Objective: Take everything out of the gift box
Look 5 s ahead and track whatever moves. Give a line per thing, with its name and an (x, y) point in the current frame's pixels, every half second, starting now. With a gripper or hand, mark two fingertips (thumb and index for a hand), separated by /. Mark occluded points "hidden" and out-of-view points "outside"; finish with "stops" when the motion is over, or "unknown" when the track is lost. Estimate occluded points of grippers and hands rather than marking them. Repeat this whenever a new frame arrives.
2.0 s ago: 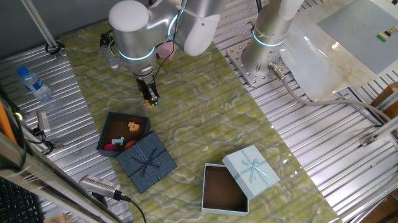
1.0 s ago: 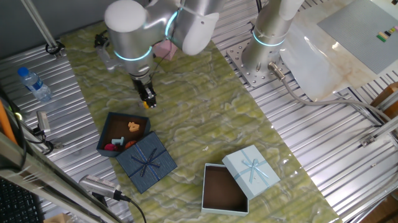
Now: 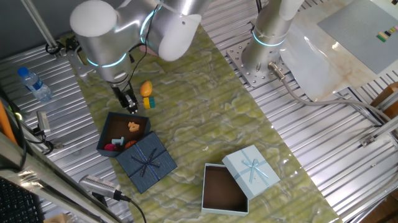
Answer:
orange shovel with green handle: hidden hidden hidden (385, 153) (370, 136) (354, 119) (357, 120) (359, 122) stops
blue toy shovel: hidden hidden hidden (391, 147) (377, 139) (364, 130) stops
metal holder with white block: hidden hidden hidden (354, 199) (354, 177) (354, 155) stops
human hand on the left: outside outside outside (335, 196)/(325, 198) (336, 173)/(328, 177) (338, 149)/(330, 157) (352, 165)/(342, 169) (365, 181)/(355, 181) outside outside outside
human hand on the right: outside outside outside (392, 175)/(396, 166) (373, 151)/(377, 143) (354, 128)/(359, 120) (370, 141)/(374, 133) (386, 155)/(389, 146) outside outside outside
gripper: (133, 110)/(127, 102) (131, 121)/(126, 113) (128, 126)/(124, 117) (126, 133)/(123, 126) (126, 136)/(124, 131) (123, 139)/(121, 134) (119, 140)/(117, 136) (118, 142)/(115, 134) (117, 143)/(114, 134) (116, 143)/(113, 137) (116, 143)/(114, 139)

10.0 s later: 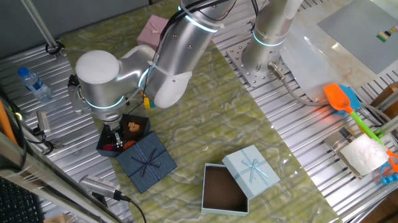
small light blue toy: (118, 141) (118, 141) (117, 138) (117, 129) (118, 118) (121, 108) (123, 99) (125, 95) (128, 99) (130, 103) (130, 103)
gripper: (119, 143)/(117, 139) (118, 142)/(117, 140) (117, 138)/(116, 136) (118, 131)/(117, 129) (119, 116)/(118, 114) (124, 99)/(123, 97) (126, 94)/(125, 92) stops

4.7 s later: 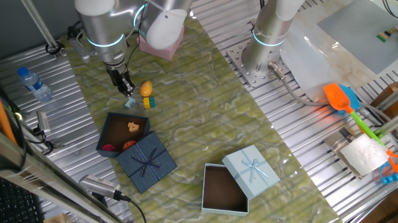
gripper: (127, 95)/(125, 93) (127, 95)/(124, 92) (123, 97)/(120, 93) (120, 103)/(118, 100) (124, 110)/(121, 106) (126, 118)/(123, 114) (127, 125)/(124, 121) (128, 131)/(121, 125) (131, 134)/(119, 125) (135, 134)/(120, 127) (138, 134)/(119, 127)

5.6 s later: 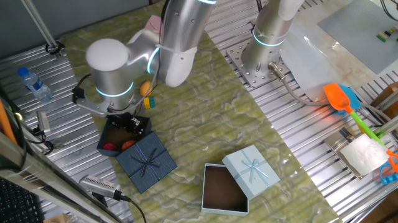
gripper: (135, 134)/(120, 129) (135, 134)/(121, 129) (138, 134)/(124, 129) (139, 133)/(125, 128) (140, 132)/(126, 127) (137, 131)/(128, 127) stops

